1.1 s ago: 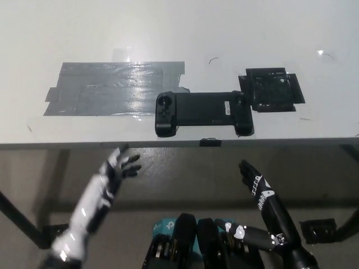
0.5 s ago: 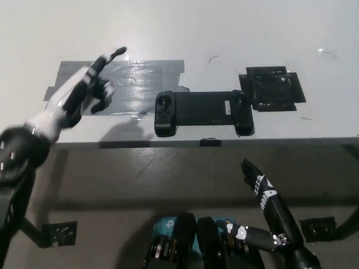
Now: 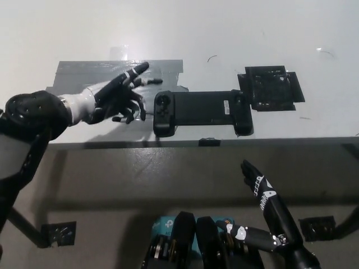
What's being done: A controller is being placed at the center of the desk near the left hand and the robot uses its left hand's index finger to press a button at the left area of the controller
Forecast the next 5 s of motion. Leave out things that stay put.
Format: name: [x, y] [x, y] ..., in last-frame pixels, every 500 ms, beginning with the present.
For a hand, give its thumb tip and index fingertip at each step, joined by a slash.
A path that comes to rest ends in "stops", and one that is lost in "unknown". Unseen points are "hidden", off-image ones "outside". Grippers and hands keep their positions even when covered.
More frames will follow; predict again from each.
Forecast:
left robot hand: [148, 65]/[162, 81] [153, 79]/[159, 105] [155, 79]/[161, 107] [157, 78]/[162, 104] [157, 73]/[162, 99] [159, 78]/[162, 104] [160, 86]/[163, 110] [162, 87]/[163, 112] [165, 89]/[164, 112] [166, 95]/[166, 113] [155, 102]/[166, 115]
right robot hand: [217, 223]/[245, 161] [216, 223]/[244, 160] [215, 223]/[242, 159] [215, 223]/[241, 159] [214, 221]/[240, 157] [212, 217]/[239, 153] [211, 214]/[238, 151] [211, 214]/[237, 150] [209, 213]/[235, 149] [207, 210]/[233, 146] [205, 211]/[231, 146]

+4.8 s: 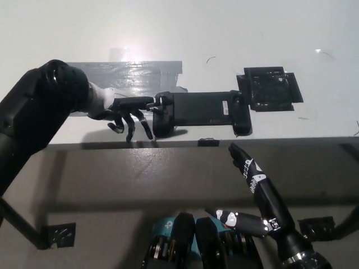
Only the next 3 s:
left robot hand: [154, 100]/[163, 113] [158, 104]/[171, 119] [150, 132]/[181, 137] [152, 199]/[181, 191] [152, 215]/[168, 200] [154, 220]/[159, 192] [156, 222]/[154, 185]
right robot hand: [206, 210]/[232, 144] [205, 213]/[229, 148] [204, 212]/[228, 151] [205, 218]/[229, 157] [206, 232]/[231, 169] stops

